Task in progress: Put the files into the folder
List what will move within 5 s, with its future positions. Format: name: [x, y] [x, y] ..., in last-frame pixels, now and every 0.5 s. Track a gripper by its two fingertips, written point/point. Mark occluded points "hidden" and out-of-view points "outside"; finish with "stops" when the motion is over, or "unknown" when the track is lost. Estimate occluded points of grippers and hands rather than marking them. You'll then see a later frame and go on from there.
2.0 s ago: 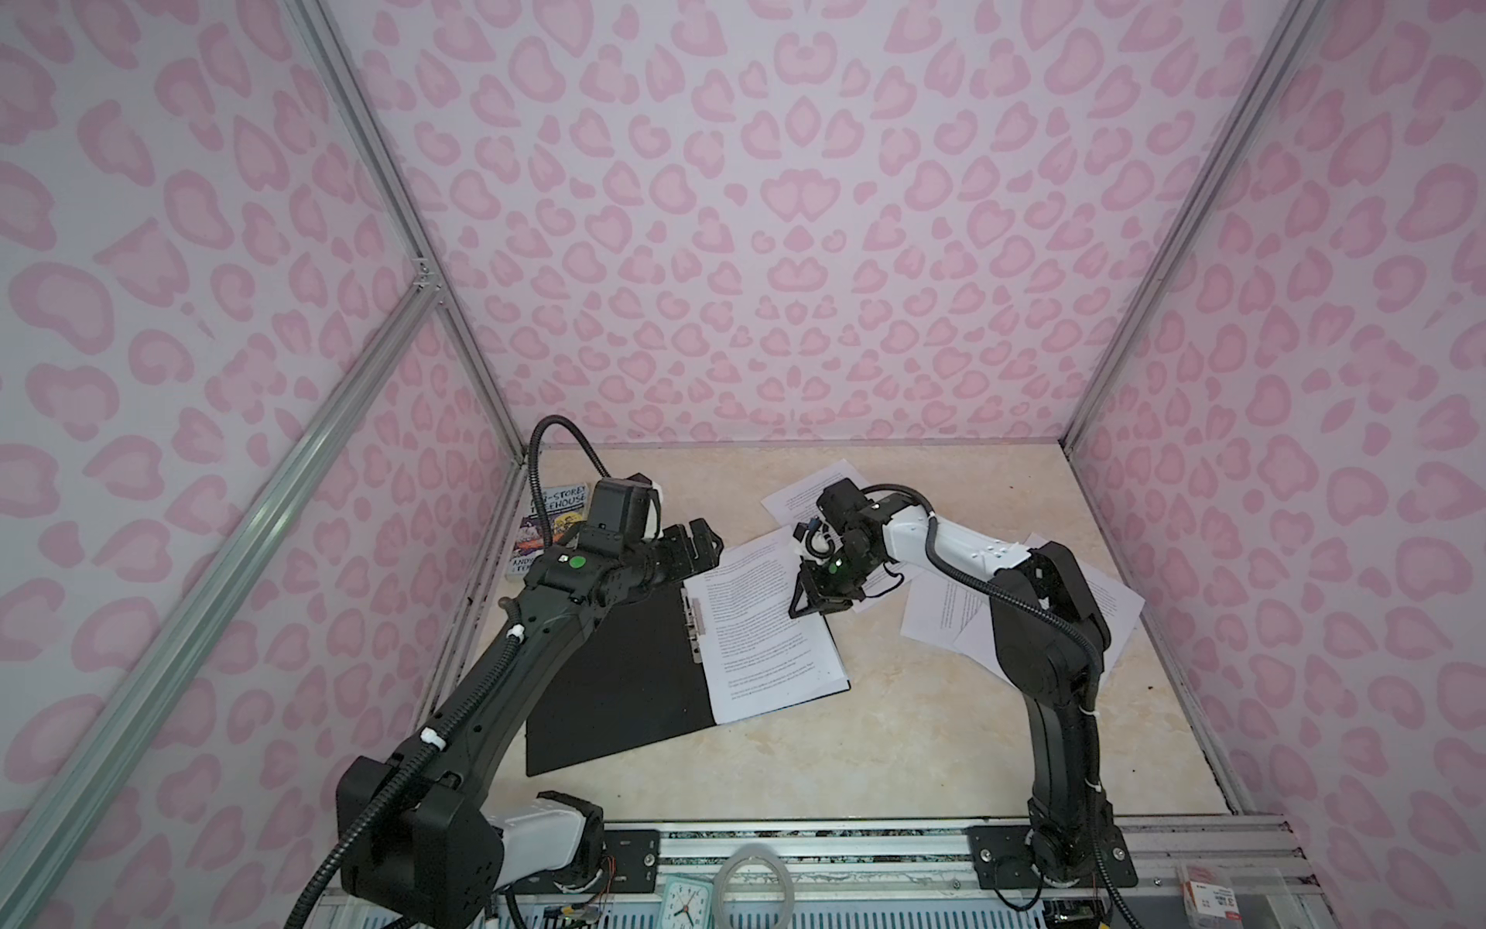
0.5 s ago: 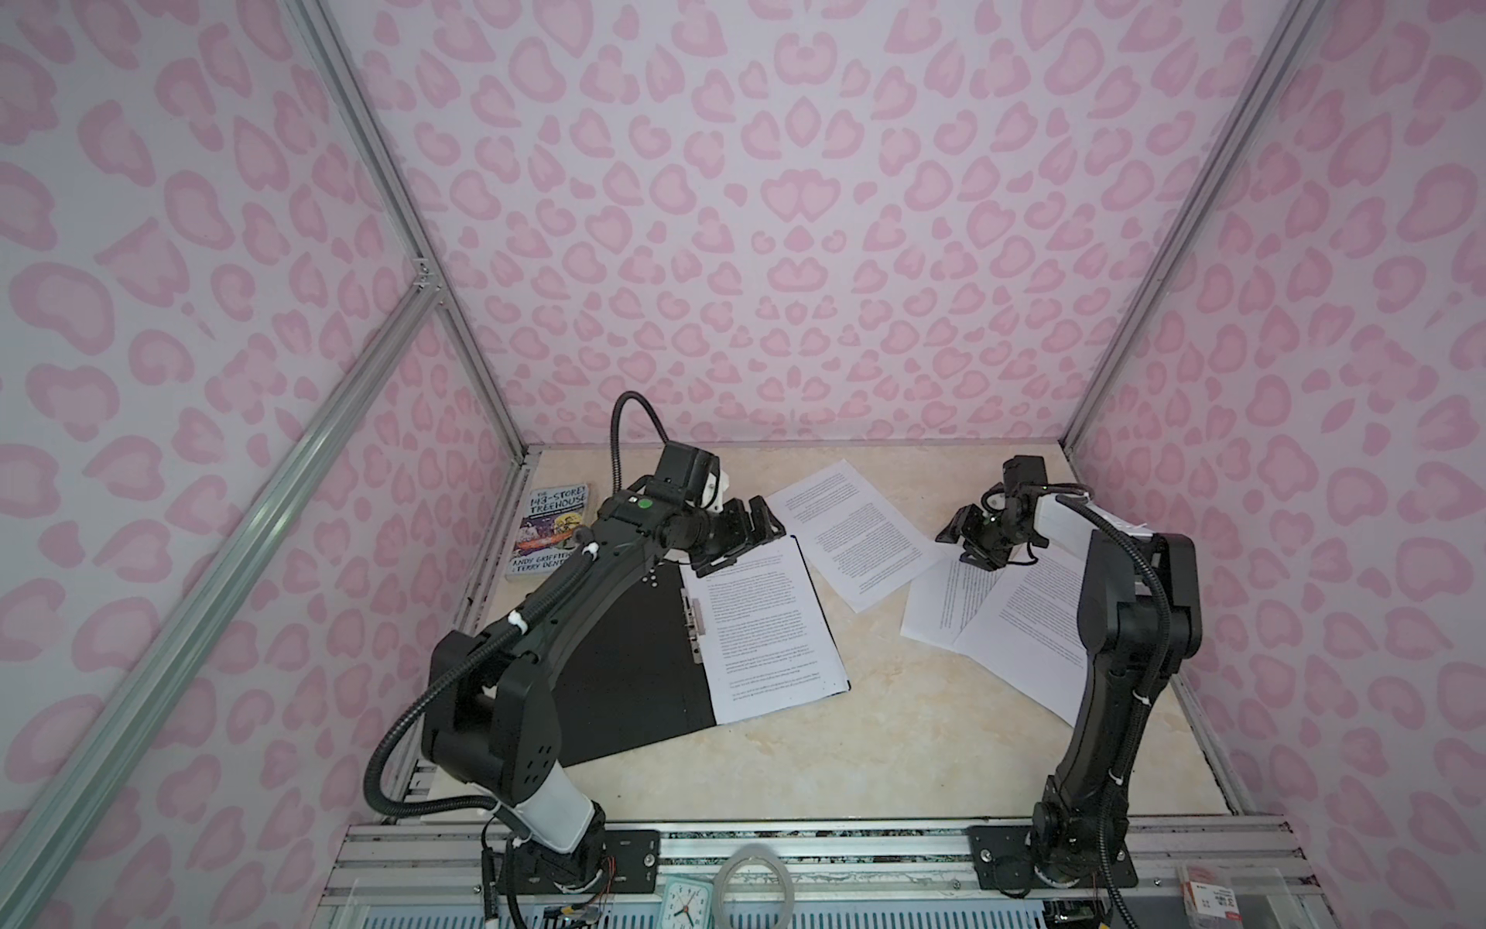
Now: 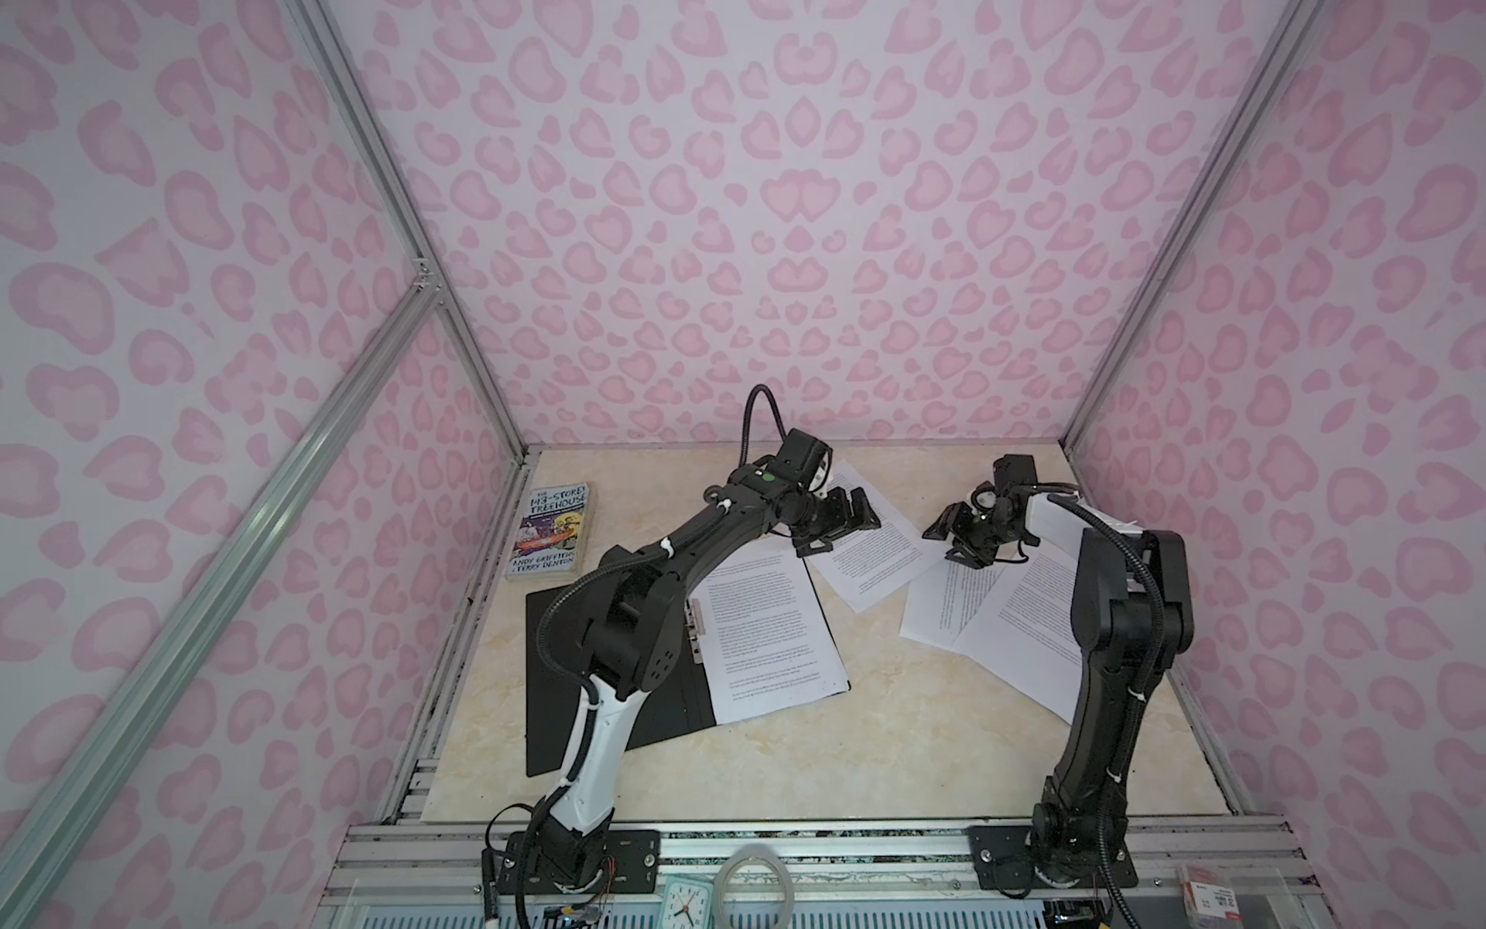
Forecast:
white printed paper sheet: [850, 534] [850, 534] [855, 536] [857, 532] [899, 476] [907, 472] [896, 479] [875, 478] [818, 500] [812, 514] [805, 529]
robot's left gripper: [836, 545]/[882, 524] [862, 565]/[903, 542] [865, 569]/[905, 546] [875, 541]/[913, 515] [870, 506]/[907, 491] [834, 550]/[869, 563] [828, 426]/[867, 463] [754, 456]/[801, 523] [742, 483]/[783, 550] [759, 497]/[784, 544] [770, 488]/[791, 527]
robot's right gripper: [924, 535]/[945, 555] [915, 540]/[934, 560] [901, 545]/[913, 561] [903, 537]/[904, 538] [929, 472]/[931, 474] [919, 467]/[920, 468] [915, 468]/[916, 469] [888, 465]/[890, 465] [857, 502]/[858, 499] [860, 514]/[861, 512] [856, 517]/[857, 515]

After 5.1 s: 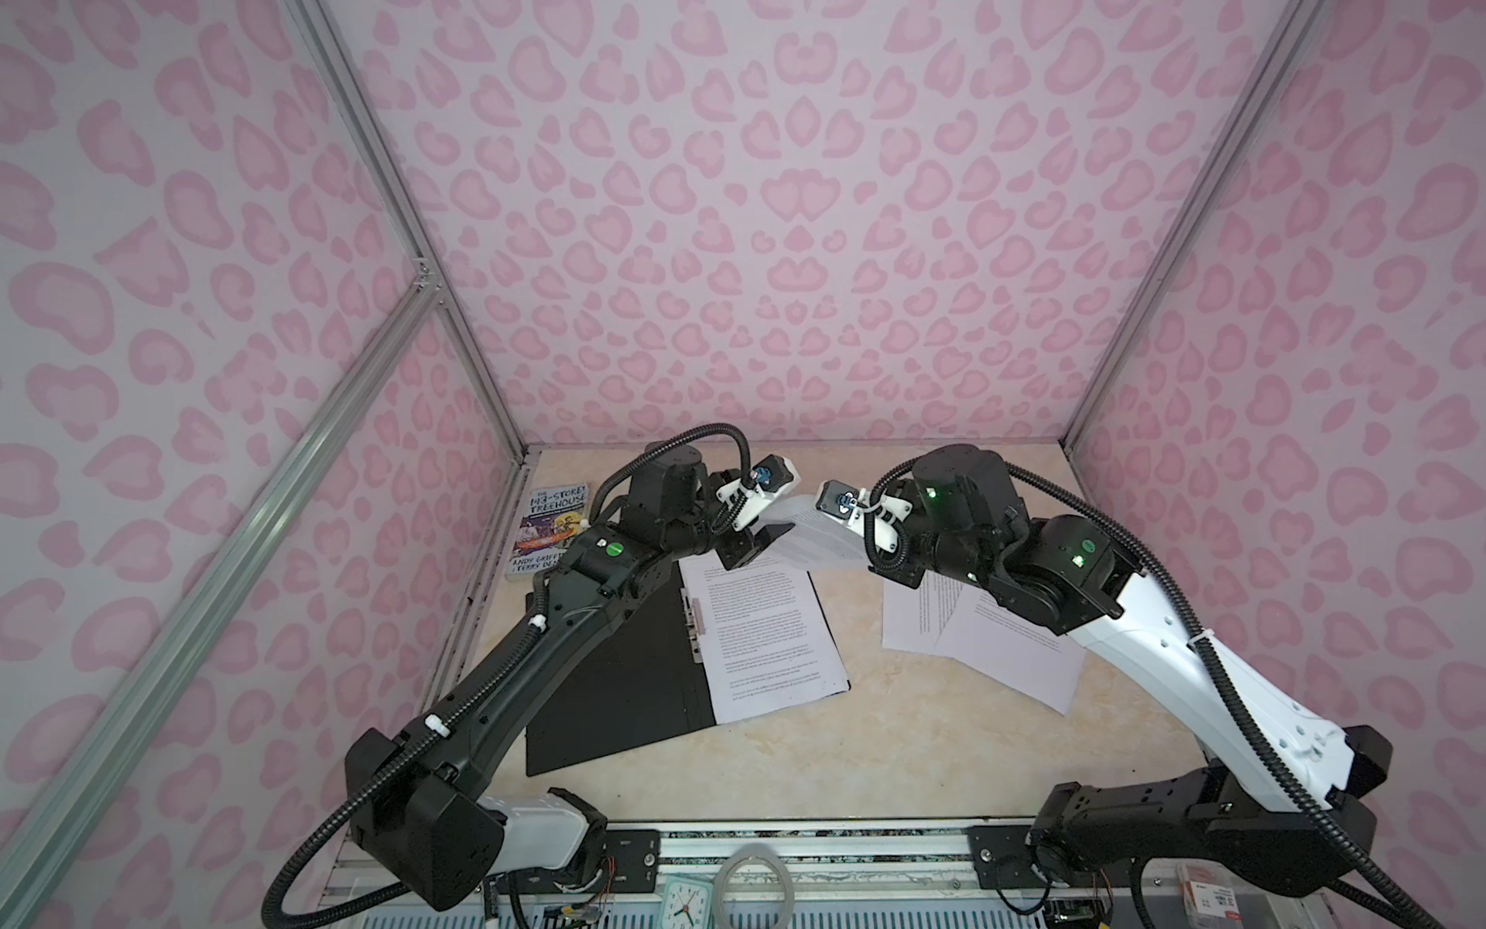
white printed paper sheet: [803, 532] [807, 533] [815, 544] [776, 578] [722, 609] [697, 627] [696, 632] [700, 629] [703, 626] [702, 616] [739, 600]
robot's left gripper: [772, 489]/[792, 525] [791, 508]/[798, 524] [800, 530]/[801, 531] [748, 541]/[748, 541] [663, 614]/[664, 614] [640, 626]/[641, 625] [640, 633]/[641, 632] [645, 634]/[646, 634] [648, 631]/[649, 631] [652, 621]/[653, 621] [626, 578]/[674, 555]
robot's right gripper: [854, 519]/[855, 516] [856, 520]/[856, 518] [854, 514]/[866, 490] [859, 465]/[915, 434] [819, 532]/[860, 528] [754, 587]/[792, 584] [720, 603]/[755, 602] [710, 613]/[737, 614] [714, 616]/[723, 617] [725, 609]/[726, 610] [750, 579]/[751, 580]

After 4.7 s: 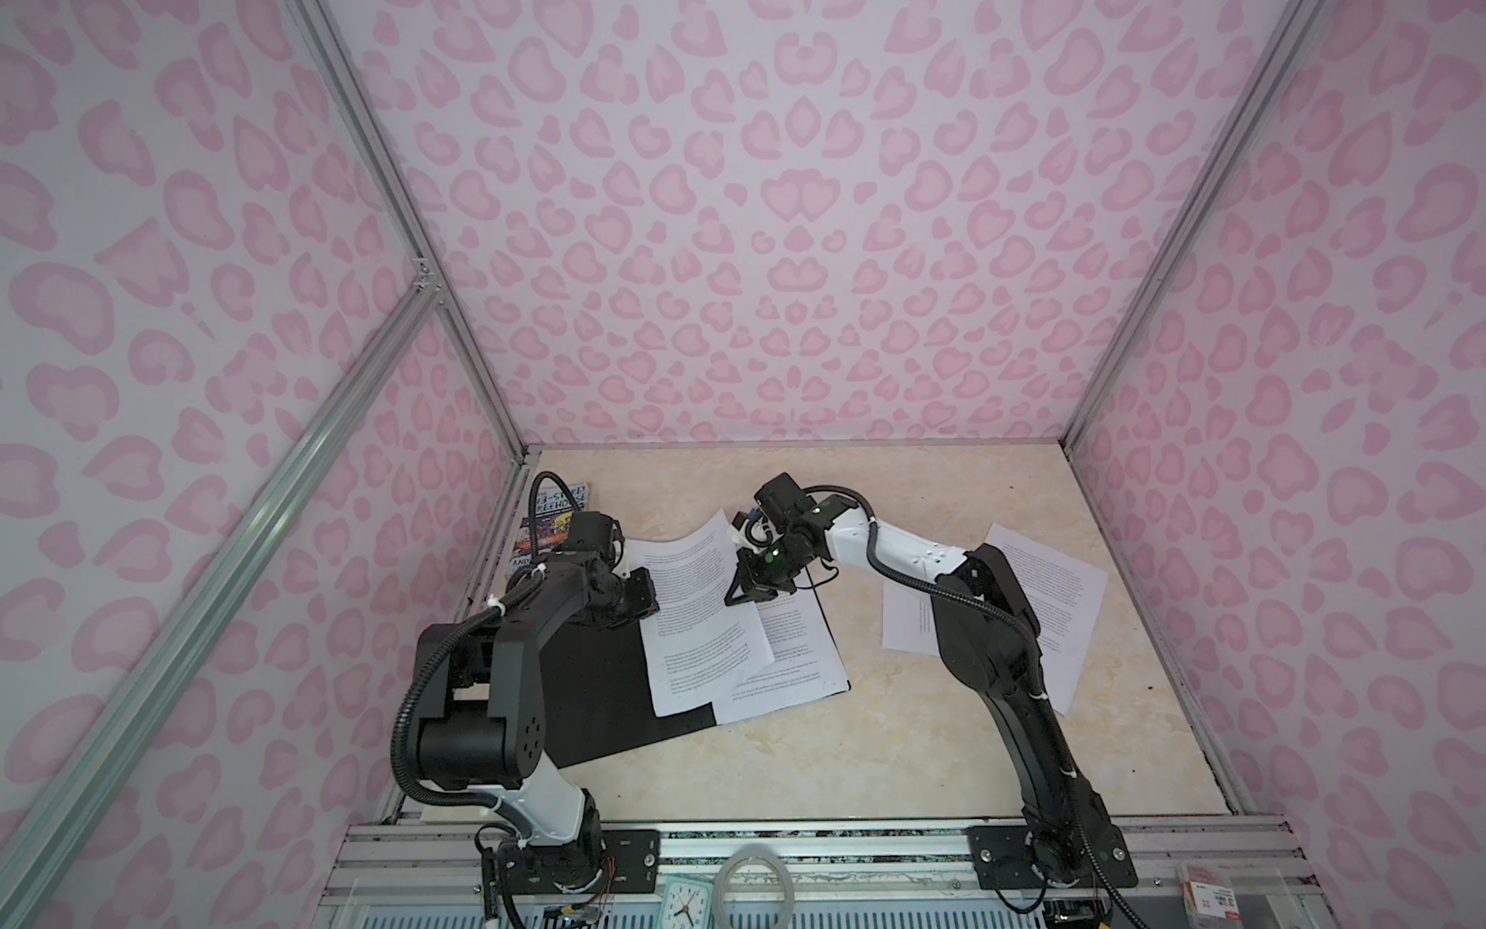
white printed paper sheet: [701, 611] [764, 592] [773, 604] [771, 608] [767, 611] [765, 616] stops
robot's left gripper: [648, 611]/[659, 607] [645, 535]/[692, 514] [707, 516]/[749, 490] [714, 547]/[756, 517] [717, 553]/[760, 523] [719, 554]/[762, 524] [719, 555]/[762, 524] [720, 556]/[763, 525] [722, 557]/[764, 526] [737, 554]/[774, 520] [767, 553]/[802, 520]
robot's right gripper: [727, 601]/[728, 601] [792, 588]/[794, 588] [814, 596]/[815, 597] [801, 602]/[803, 602] [791, 604]/[793, 604] [787, 609]/[789, 609] [784, 611]/[786, 611] [783, 614]/[784, 615] [782, 601]/[802, 604] [916, 560]/[948, 577] [1045, 594]/[1071, 628]

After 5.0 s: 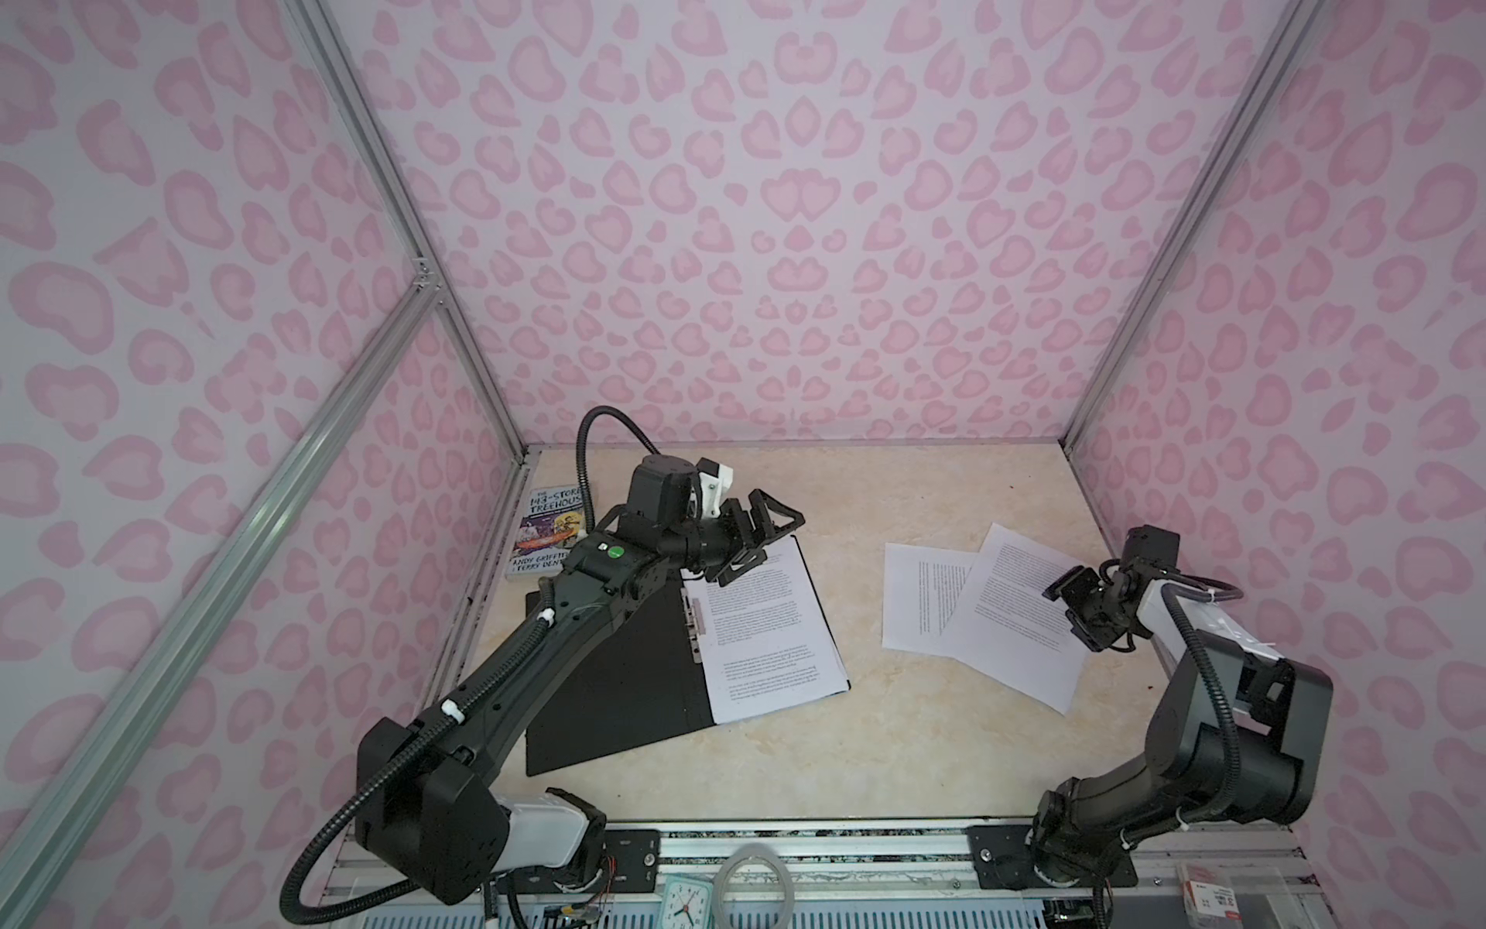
white printed paper sheet: [1024, 615] [1012, 608] [973, 590] stops
white printed paper sheet: [966, 604] [957, 599] [920, 583] stops
robot's left gripper: [767, 553]/[802, 520] [771, 572]/[809, 540] [783, 584]/[822, 556] [838, 612]/[881, 597] [877, 596]/[918, 585] [884, 599]/[925, 589] [899, 607]/[936, 595] [898, 607]/[933, 594] [901, 606]/[937, 592] [914, 597]/[943, 573] [904, 608]/[933, 590]
robot's right gripper: [1045, 594]/[1071, 628] [1002, 596]/[1028, 624] [960, 571]/[988, 591] [1007, 595]/[1034, 622] [995, 610]/[1022, 638] [990, 612]/[1016, 640] [985, 610]/[1010, 638] [983, 609]/[1006, 638] [982, 612]/[1003, 644] [972, 611]/[992, 647] [966, 618]/[986, 654]

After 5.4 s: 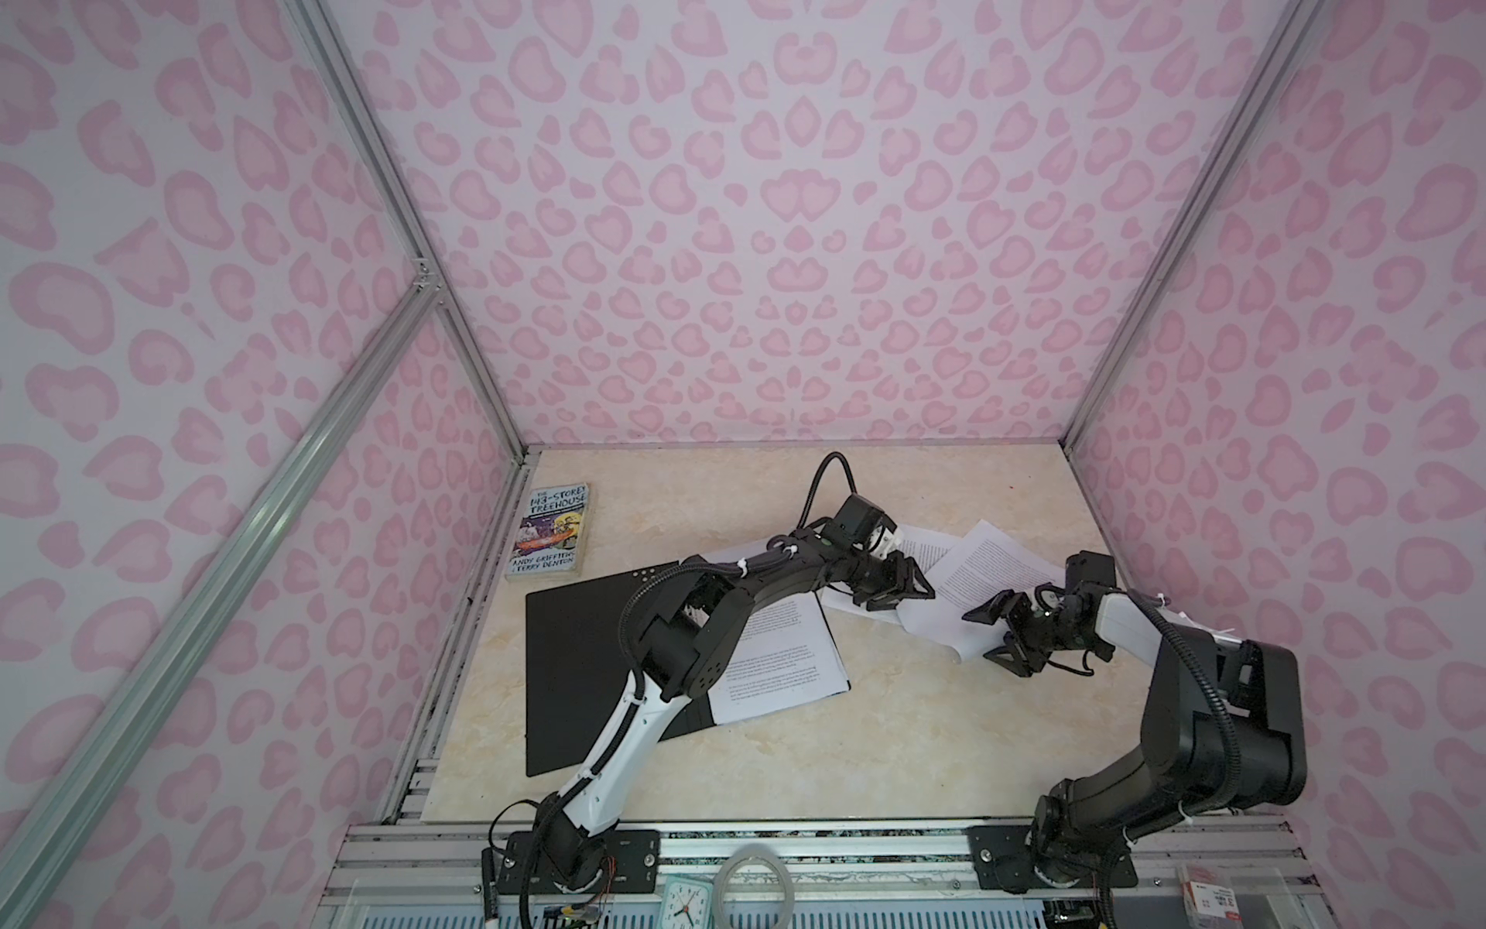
white printed paper sheet: [980, 588] [981, 581] [984, 577] [986, 573] [989, 567] [984, 556] [962, 546] stops
robot's left gripper: [910, 603]/[935, 594] [910, 607]/[922, 603] [911, 604]/[929, 595] [917, 601]/[934, 586] [923, 580]/[934, 565] [933, 559]/[934, 558] [917, 548]/[917, 547] [887, 555]/[888, 554] [897, 545]/[897, 544] stops
robot's right gripper: [964, 618]/[984, 653] [964, 617]/[983, 652] [964, 615]/[984, 650] [961, 615]/[980, 650] [957, 616]/[976, 651] [959, 615]/[979, 650] [967, 585]/[989, 620] [951, 559]/[980, 599] stops

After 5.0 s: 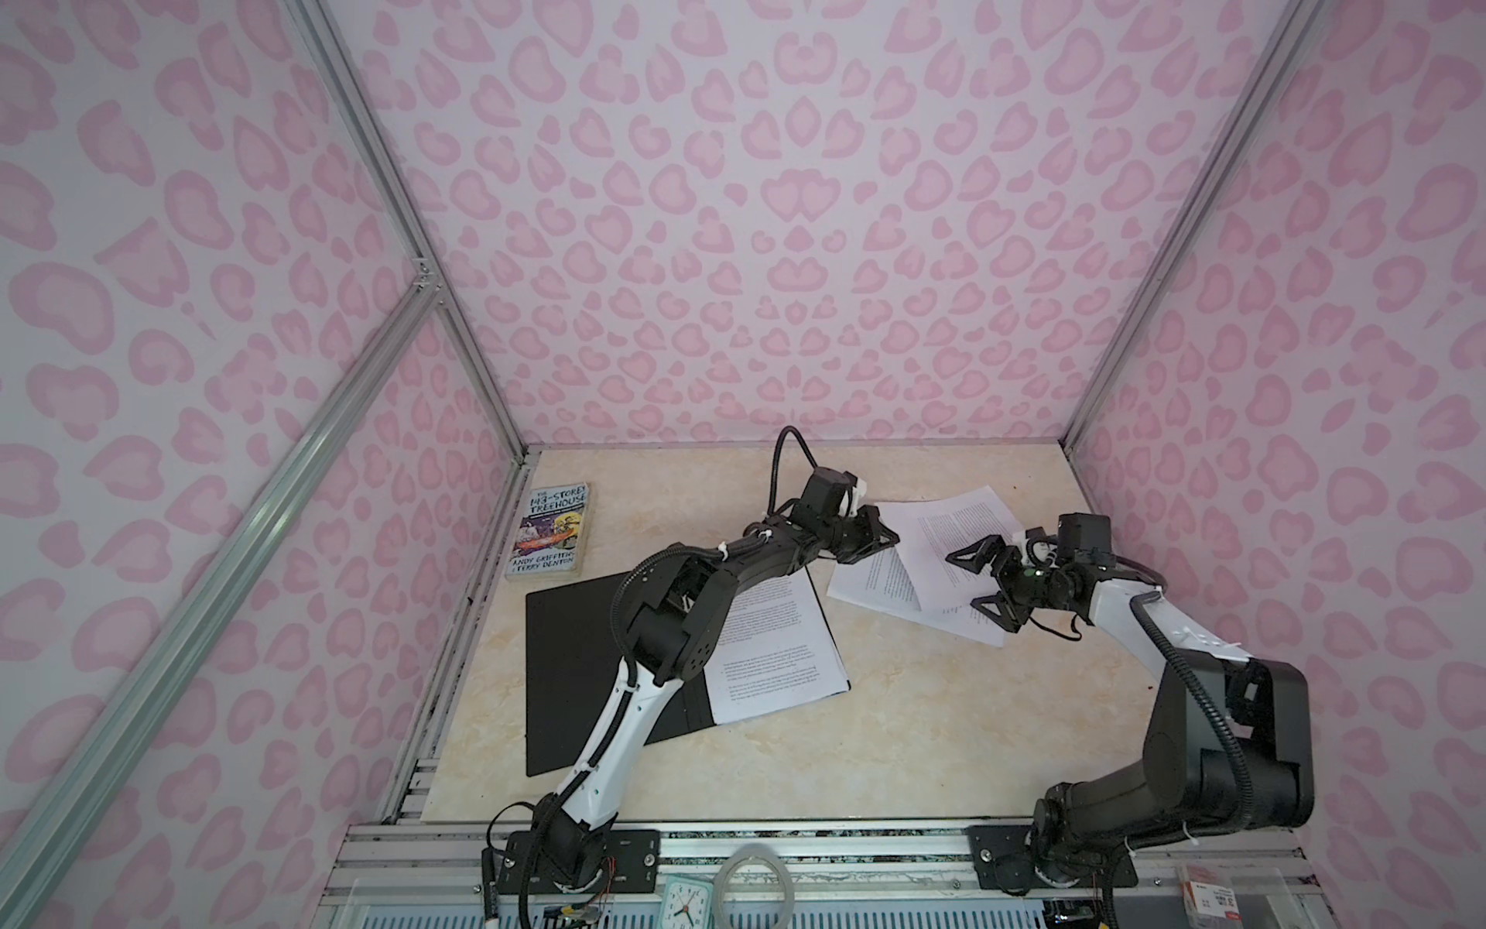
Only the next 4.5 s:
white printed paper sheet: [954, 548] [945, 547] [935, 546] [910, 498] [859, 426] [779, 432] [719, 532] [711, 606] stops
robot's left gripper: [900, 539]/[901, 539] [881, 563]/[882, 563] [877, 553]/[878, 553] [893, 501]/[894, 501] [804, 356]/[805, 356] [758, 400]/[759, 399] [685, 535]/[686, 534] [644, 651]/[645, 650] [643, 637]/[644, 636] [653, 614]/[654, 613]
robot's right gripper: [948, 558]/[970, 601] [939, 550]/[957, 592] [929, 553]/[948, 595] [929, 556]/[949, 599] [908, 540]/[930, 580] [872, 529]/[895, 566] [825, 536]/[851, 570] [773, 581]/[807, 610] [742, 613]/[777, 639] [732, 591]/[755, 624]

